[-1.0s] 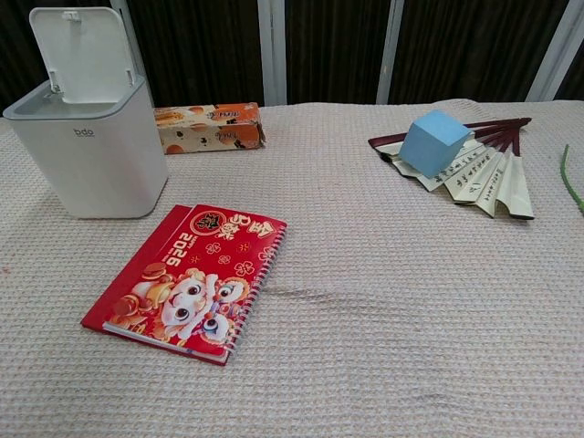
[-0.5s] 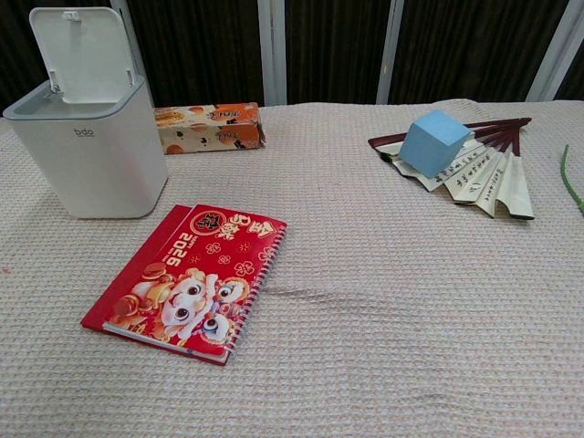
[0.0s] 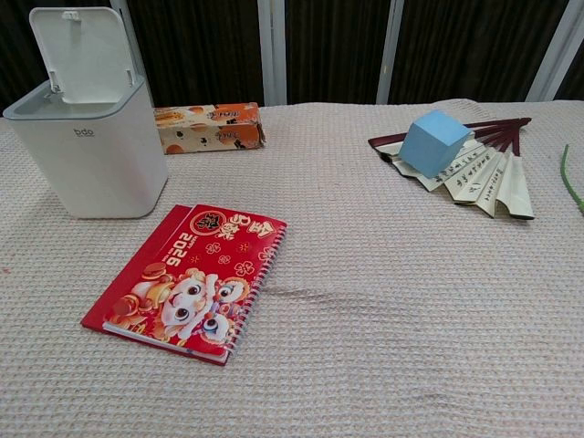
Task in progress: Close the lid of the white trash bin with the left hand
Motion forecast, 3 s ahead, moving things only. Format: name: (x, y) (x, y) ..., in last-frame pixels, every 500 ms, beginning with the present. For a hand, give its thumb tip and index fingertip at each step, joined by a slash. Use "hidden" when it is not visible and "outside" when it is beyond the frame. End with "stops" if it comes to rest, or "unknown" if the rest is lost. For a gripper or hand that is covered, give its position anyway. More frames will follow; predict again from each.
white trash bin lid: (84, 55) (84, 55) (85, 55) (80, 55) (73, 69) (75, 87) (77, 96)
left robot hand: outside outside (42, 22)/(62, 15) (30, 20)/(55, 13) (8, 43)/(46, 48) (10, 81)/(58, 80) (15, 102)/(68, 96)

